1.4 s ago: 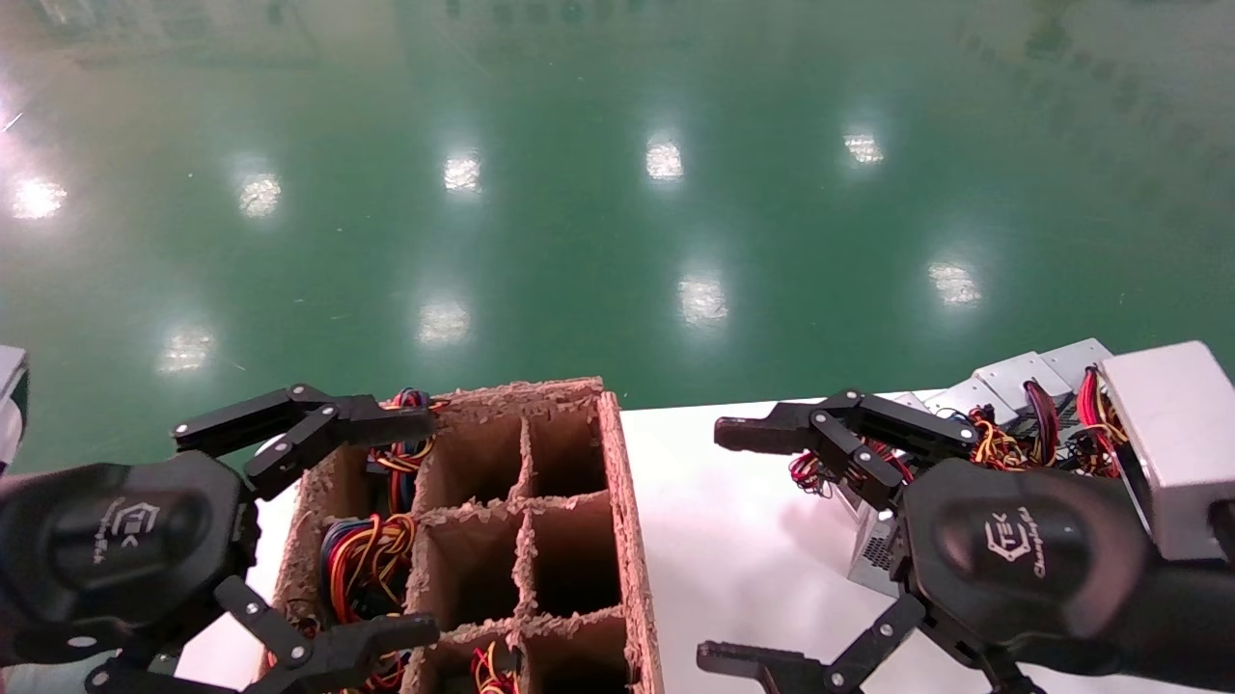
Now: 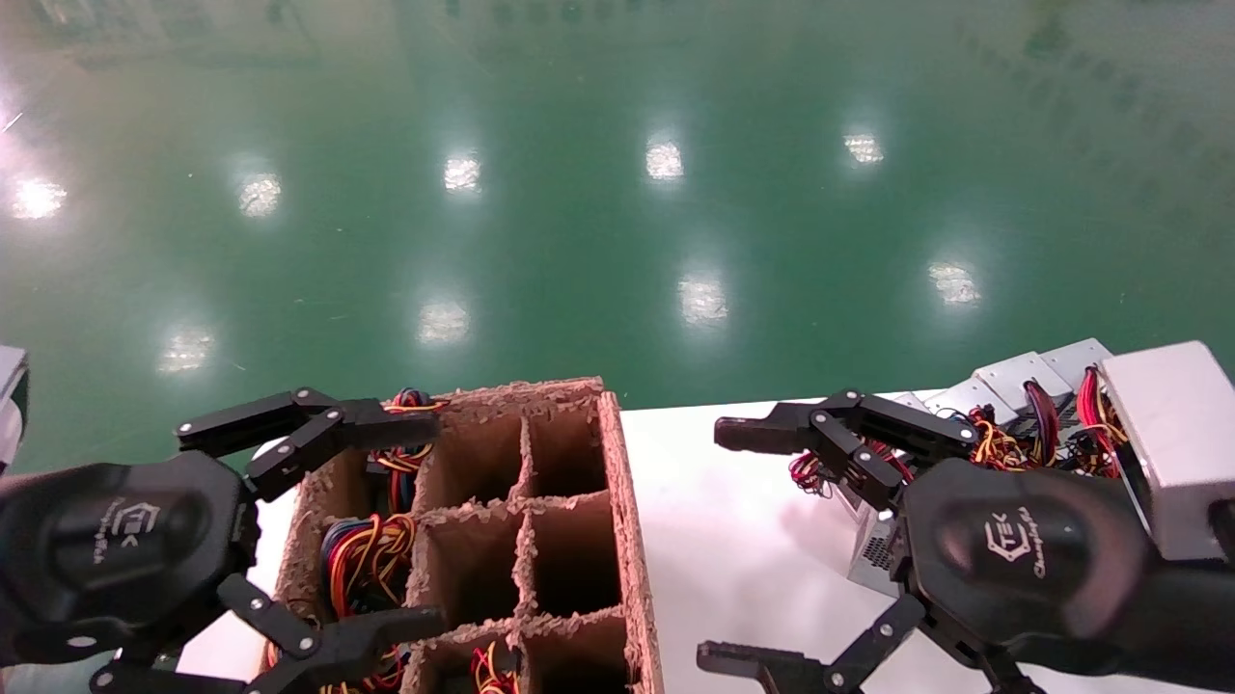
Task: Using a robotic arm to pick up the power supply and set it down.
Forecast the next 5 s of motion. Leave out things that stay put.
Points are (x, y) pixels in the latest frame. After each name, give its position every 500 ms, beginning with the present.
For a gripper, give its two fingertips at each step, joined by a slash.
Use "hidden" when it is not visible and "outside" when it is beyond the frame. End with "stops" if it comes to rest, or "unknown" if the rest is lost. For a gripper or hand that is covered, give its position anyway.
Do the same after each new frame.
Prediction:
robot's left gripper: (438, 625)/(434, 432) (453, 596)/(449, 448) (469, 546)/(467, 484) (472, 521)/(471, 506) stops
robot's right gripper: (747, 669)/(748, 492) outside/(683, 564) outside/(560, 647) outside outside outside outside outside outside (462, 692)/(465, 677) (467, 657)/(469, 636)

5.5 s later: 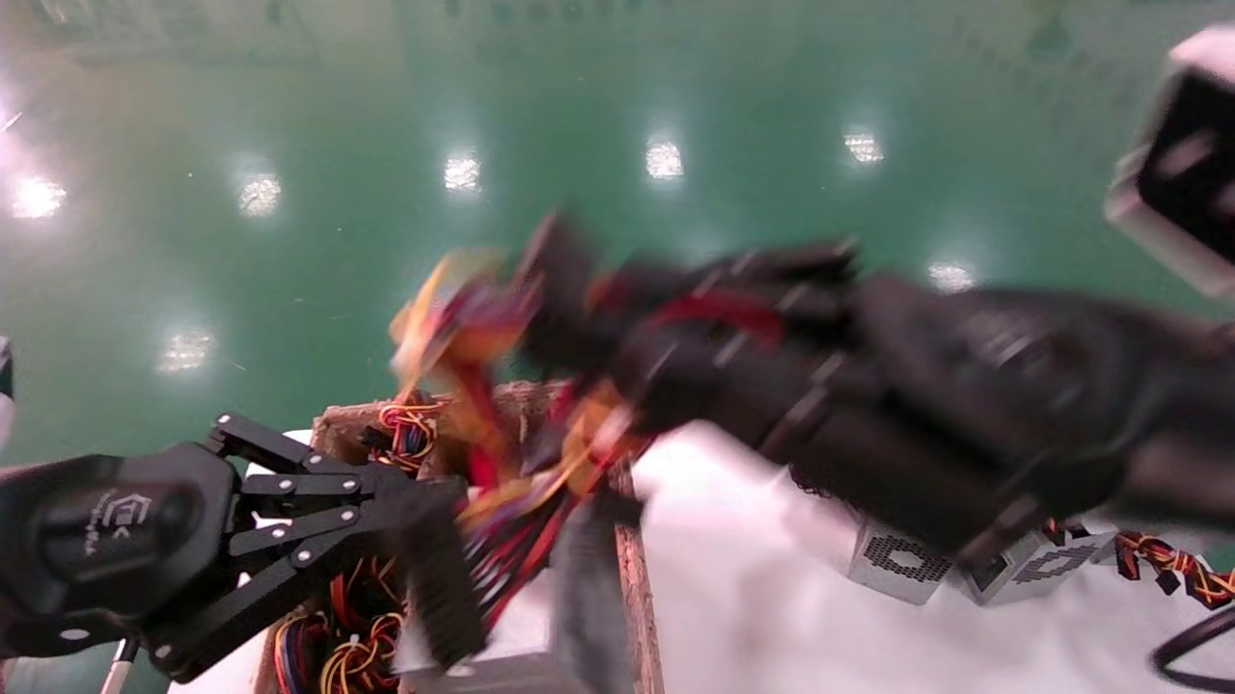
gray power supply with colored cables: (509, 609) (705, 540) (901, 470) (1030, 433) hidden hidden hidden hidden hidden hidden (1221, 624)
robot's right gripper: (618, 366)/(616, 347) (883, 165)/(881, 157) (1009, 183)/(1010, 179) (1233, 243)/(1233, 239) outside outside outside outside outside outside outside

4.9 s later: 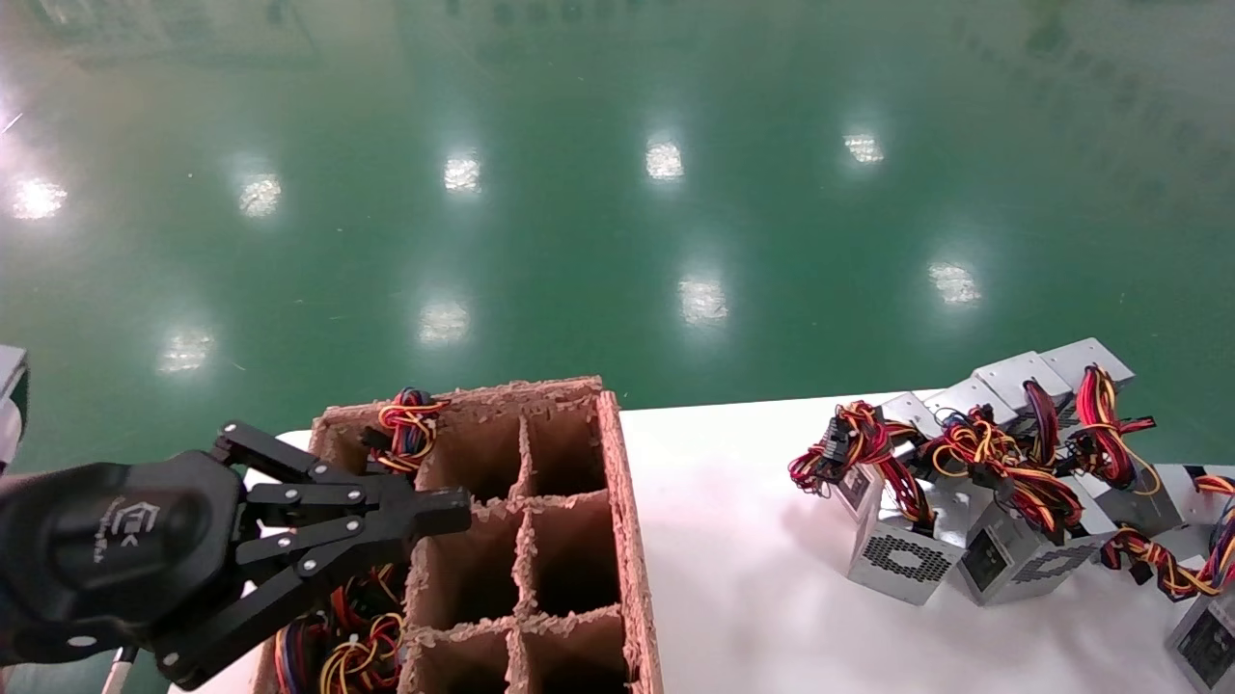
gray power supply with colored cables: (1223, 628) (1210, 607) (1204, 615) (1202, 613) (1199, 616) (1198, 617) (1198, 617) (1198, 617) (1198, 617) hidden hidden
robot's left gripper: (472, 519)/(471, 509) (472, 519)/(471, 509) (472, 519)/(471, 509) (472, 519)/(471, 509) (472, 519)/(471, 509) (472, 519)/(471, 509) (472, 519)/(471, 509) (471, 531)/(470, 497) (463, 572)/(459, 464) (444, 614)/(439, 437) (435, 628)/(432, 429)
robot's right gripper: outside outside outside outside outside outside (1099, 464)/(1113, 432) (946, 498)/(946, 424) (814, 600)/(813, 459) (740, 675)/(742, 491) (744, 669)/(746, 488)

